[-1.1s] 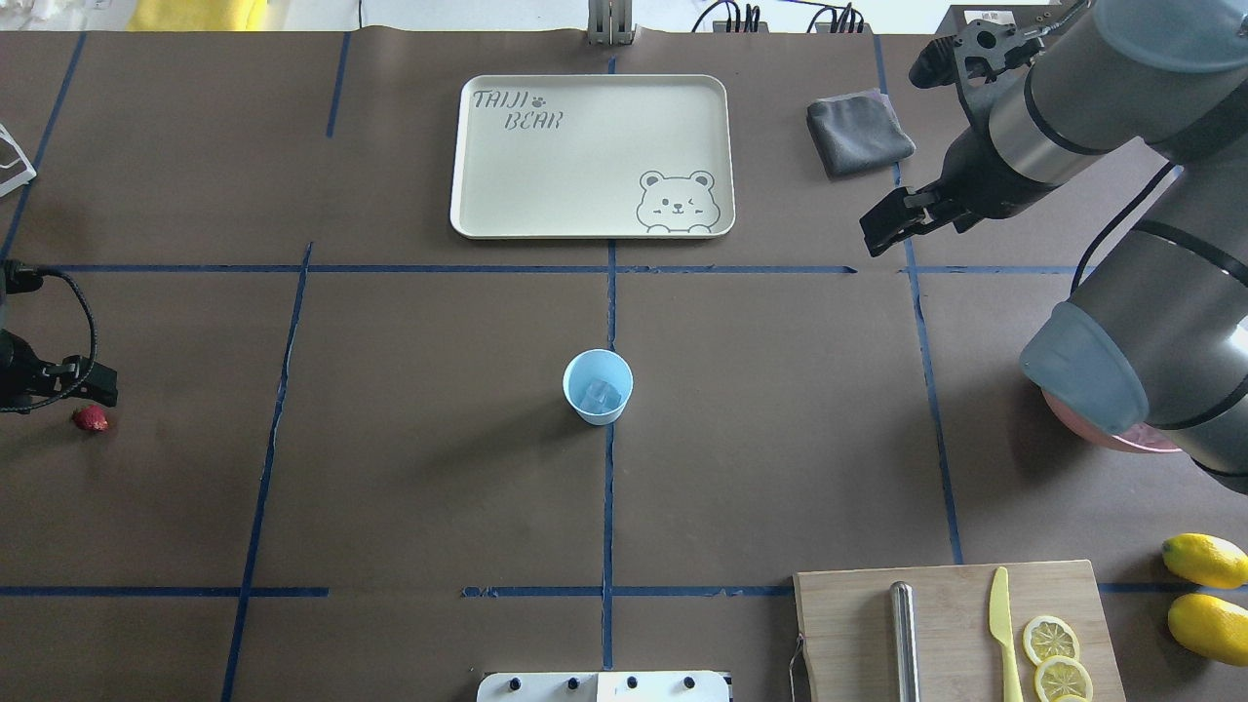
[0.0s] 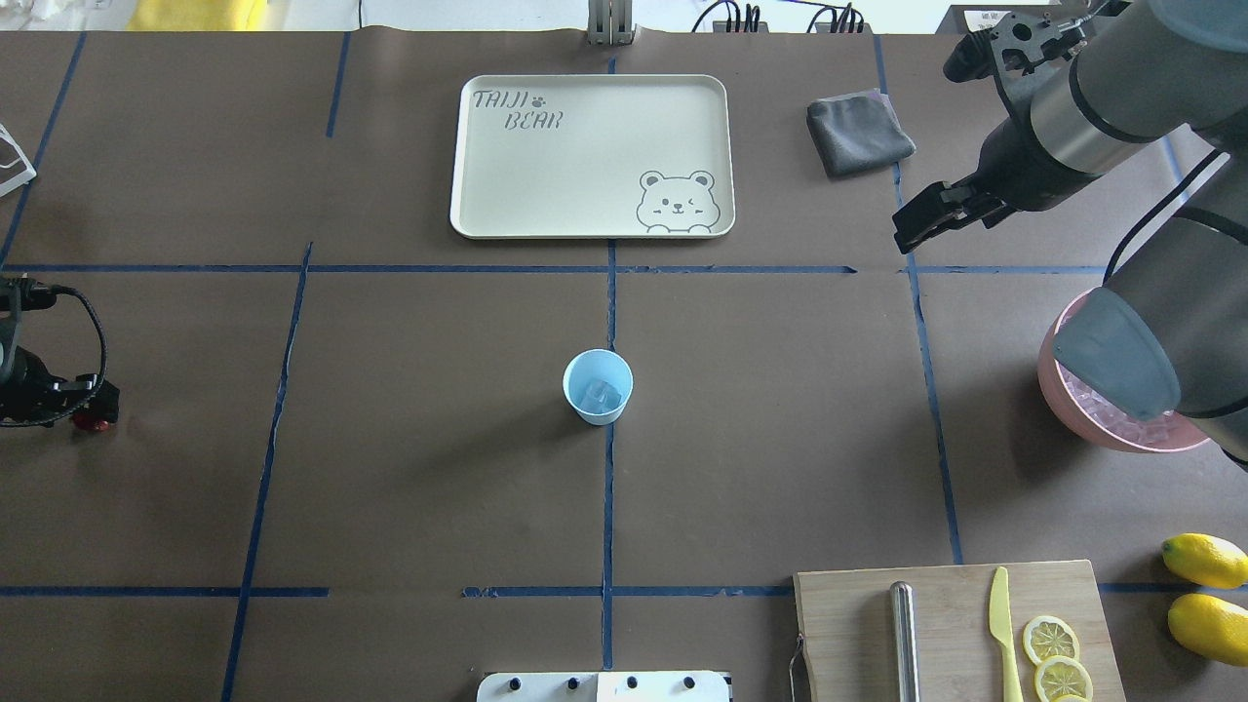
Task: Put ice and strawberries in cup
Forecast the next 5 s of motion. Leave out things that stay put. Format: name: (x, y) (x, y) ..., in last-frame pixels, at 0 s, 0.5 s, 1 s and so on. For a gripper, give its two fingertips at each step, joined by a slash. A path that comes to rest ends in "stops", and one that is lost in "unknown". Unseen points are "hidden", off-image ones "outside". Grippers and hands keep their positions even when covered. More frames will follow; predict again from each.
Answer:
red strawberry: (90, 419) (90, 418) (96, 407) (187, 374) (359, 345) (541, 328) (574, 347) (605, 367) (604, 376) stops
robot's left gripper: (49, 417)/(115, 414) (73, 416)/(100, 415) (71, 408)/(98, 405) (133, 360)/(163, 354) (361, 353)/(389, 342) (524, 338)/(550, 325) (568, 361)/(592, 348) (589, 378)/(613, 366) (578, 387)/(624, 363) (548, 391)/(621, 354) (392, 352)/(477, 331)
robot's right gripper: (902, 244)/(979, 220) (906, 243)/(983, 219) (960, 234)/(1038, 211) (1097, 226)/(1174, 196) (1228, 231)/outside outside outside outside outside outside outside

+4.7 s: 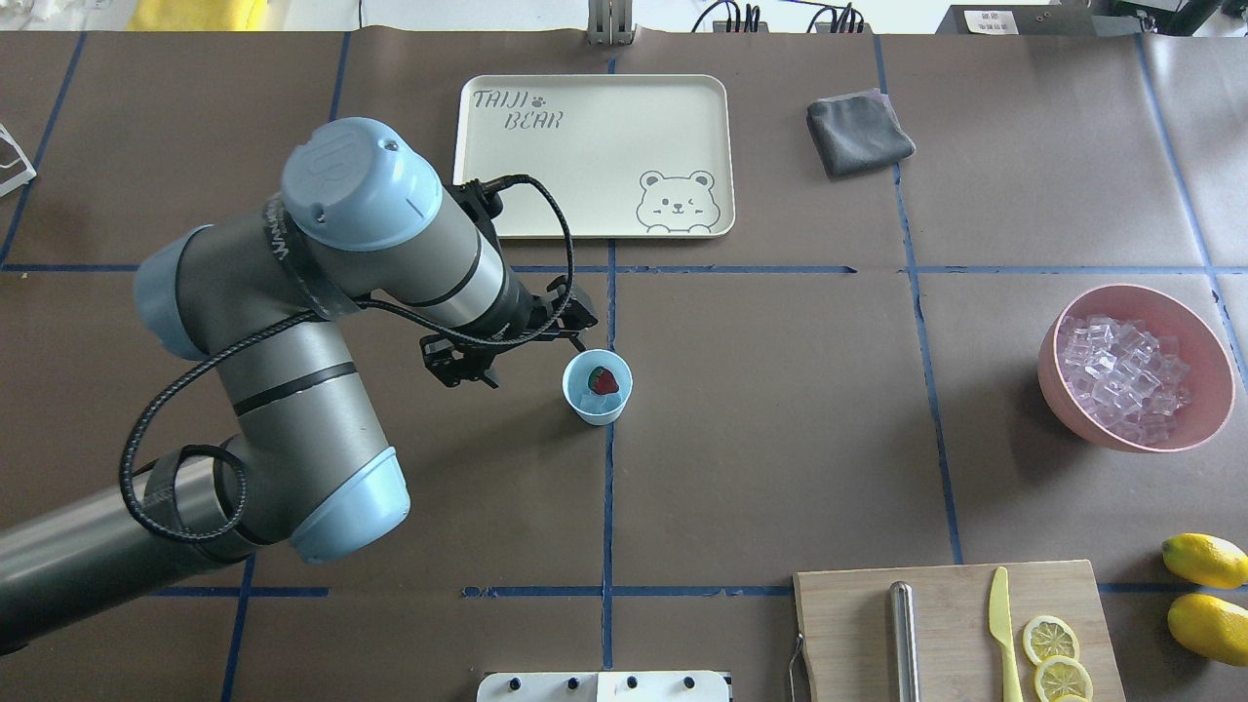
robot's left gripper: (499, 380)/(577, 347) (283, 318)/(374, 310) (6, 284)/(107, 293) outside outside outside outside outside stops

